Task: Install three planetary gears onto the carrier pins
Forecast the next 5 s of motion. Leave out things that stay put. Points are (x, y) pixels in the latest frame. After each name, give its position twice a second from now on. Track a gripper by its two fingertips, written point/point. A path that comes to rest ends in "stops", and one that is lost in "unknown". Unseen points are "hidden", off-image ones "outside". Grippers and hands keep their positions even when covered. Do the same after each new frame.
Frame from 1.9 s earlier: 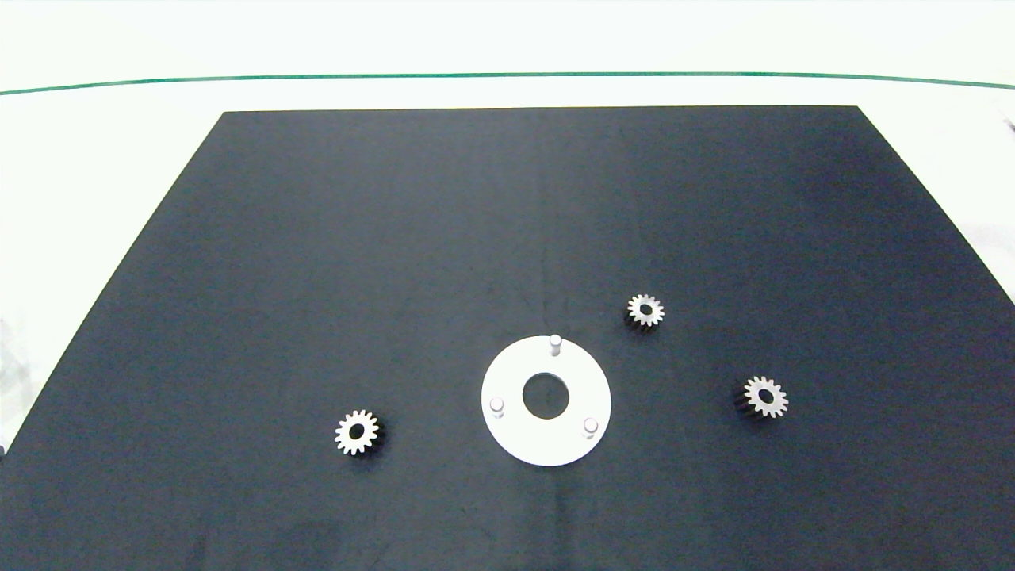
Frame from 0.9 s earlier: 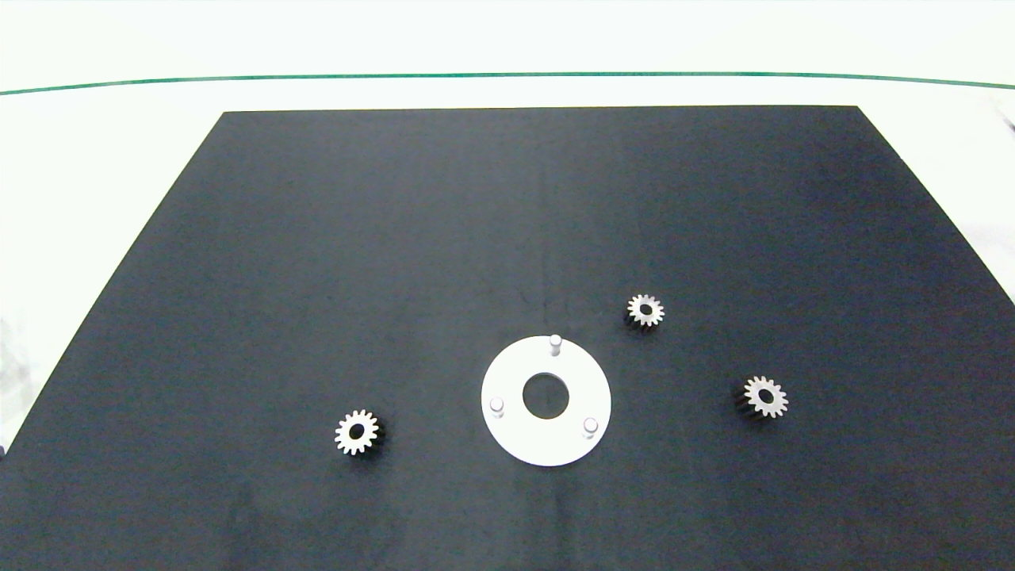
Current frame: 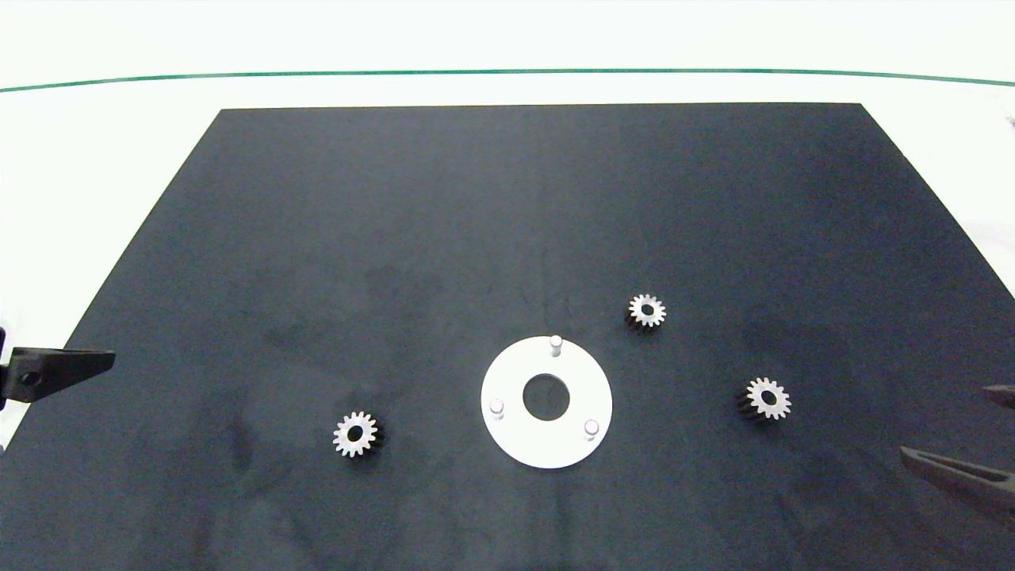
robot's left gripper: outside/(99, 353) outside/(106, 361) outside/(102, 360) outside/(94, 366) outside/(91, 366) outside/(88, 370) outside/(83, 370) outside/(81, 372) outside/(79, 375) stops
robot's right gripper: (894, 439)/(975, 381) (790, 410)/(855, 346) (771, 407)/(836, 353) (759, 419)/(822, 366) (743, 419)/(803, 369) (746, 416)/(796, 374) (750, 415)/(792, 381) (757, 410)/(789, 384) (757, 401)/(780, 384) (758, 397)/(771, 387) (771, 393)/(776, 389)

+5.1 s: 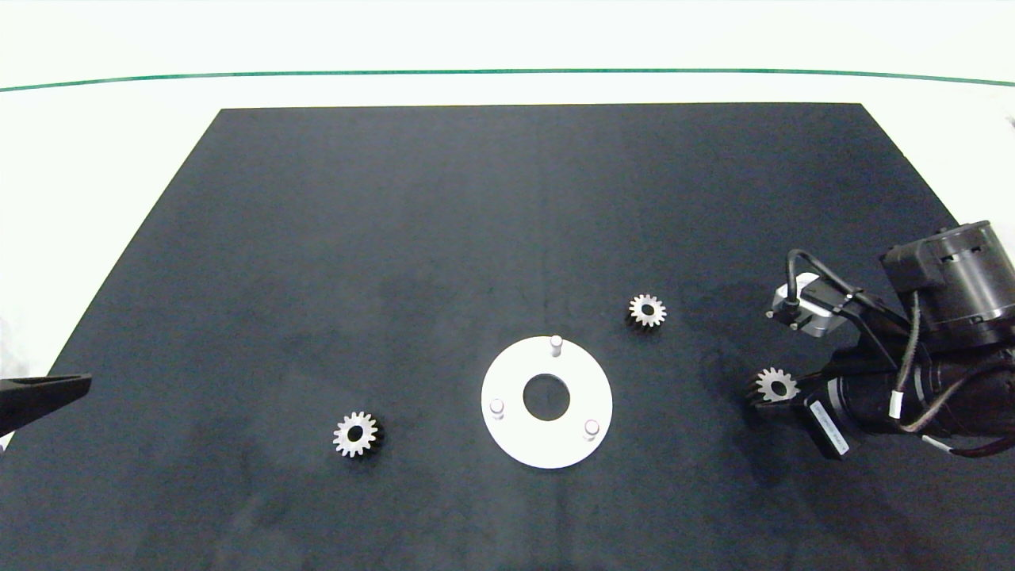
small metal gear: (771, 387) (745, 389) (689, 395) (640, 399) (626, 403) (605, 418) (602, 419) (598, 421) stops
robot's right gripper: (772, 391)/(776, 388) (741, 390)/(745, 386) (661, 377)/(665, 372) (646, 405)/(649, 400) (619, 408)/(623, 403) (606, 422)/(609, 417) (604, 424)/(608, 419) (598, 425)/(601, 419) (593, 428)/(597, 423) (594, 426)/(597, 421) (569, 469)/(622, 386)

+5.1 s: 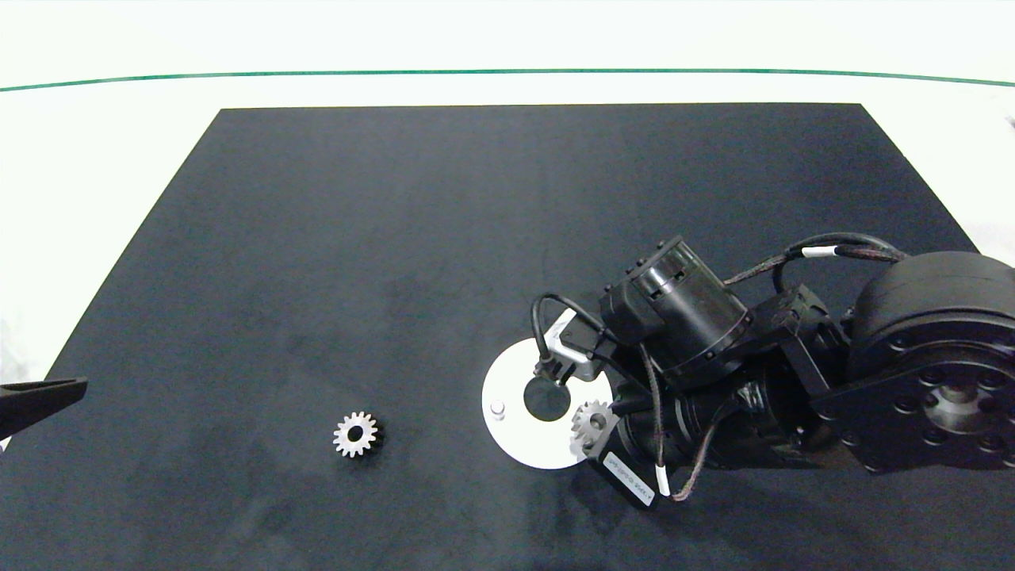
robot's right gripper: (570, 470)/(623, 386) (578, 463)/(632, 379) (589, 432)/(649, 352) (623, 360)/(690, 300) (637, 322)/(710, 276) (638, 315)/(711, 271) (638, 311)/(711, 268) (624, 298)/(695, 261) (613, 313)/(682, 276) (618, 317)/(685, 282) (621, 319)/(680, 288)

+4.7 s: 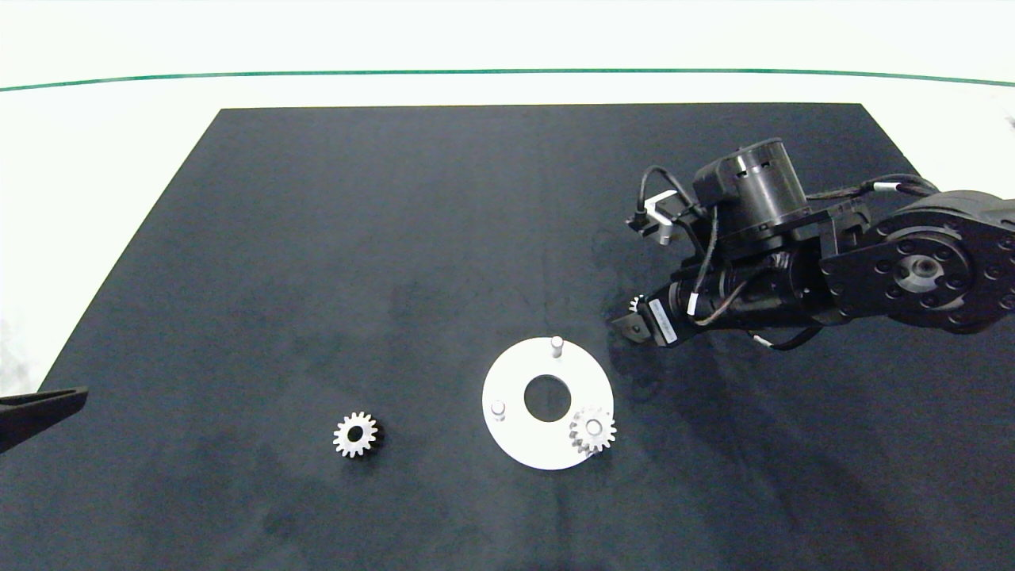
small metal gear: (645, 312) (645, 312) (645, 312) (645, 312) (645, 311) (634, 308) (594, 313) (560, 326) (559, 330) stops
robot's right gripper: (617, 319)/(683, 284) (622, 318)/(678, 290) (625, 314)/(669, 292) (626, 315)/(660, 299) (631, 314)/(655, 303) (633, 306)/(648, 299) (579, 315)/(595, 304) (544, 334)/(559, 323) (544, 336)/(559, 325) (548, 336)/(563, 325) (524, 356)/(585, 312)

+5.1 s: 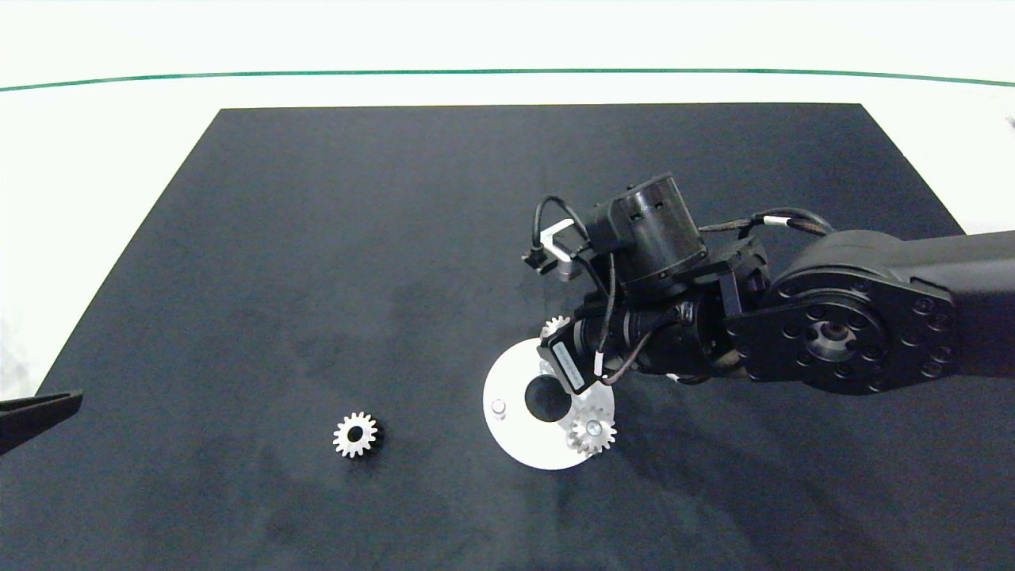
robot's left gripper: outside/(64, 392) outside/(65, 393) outside/(92, 390) (169, 339)/(265, 398) (323, 395)/(401, 465) (330, 404)/(404, 472) (319, 399)/(389, 459) (314, 406)/(384, 461) (327, 405)/(388, 445) (332, 418)/(381, 451) (339, 419)/(377, 444)
robot's right gripper: (521, 357)/(587, 310) (522, 354)/(590, 308) (637, 347)/(721, 295) (850, 336)/(967, 278) (875, 336)/(992, 278) (872, 338)/(989, 279) (873, 339)/(990, 278) (871, 341)/(987, 281) (870, 328)/(987, 270) stops

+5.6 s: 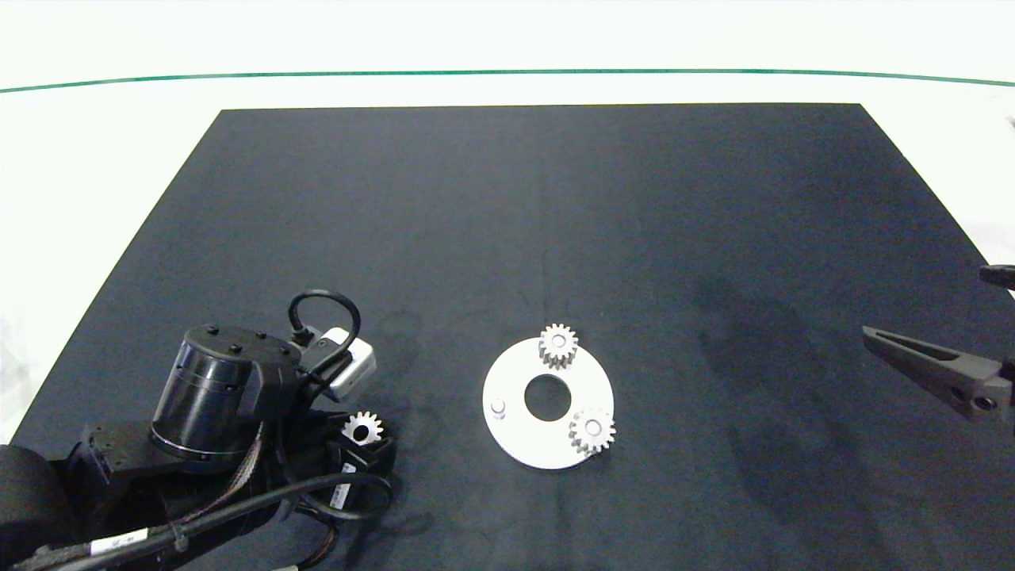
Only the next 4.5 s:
small metal gear: (365, 433) (381, 418) (424, 402) (479, 386) (505, 383) (501, 399) stops
robot's left gripper: (353, 419)/(377, 436) (365, 409)/(379, 420) (434, 386)/(448, 399) (485, 373)/(500, 387) (501, 370)/(516, 383) (496, 387)/(511, 400) stops

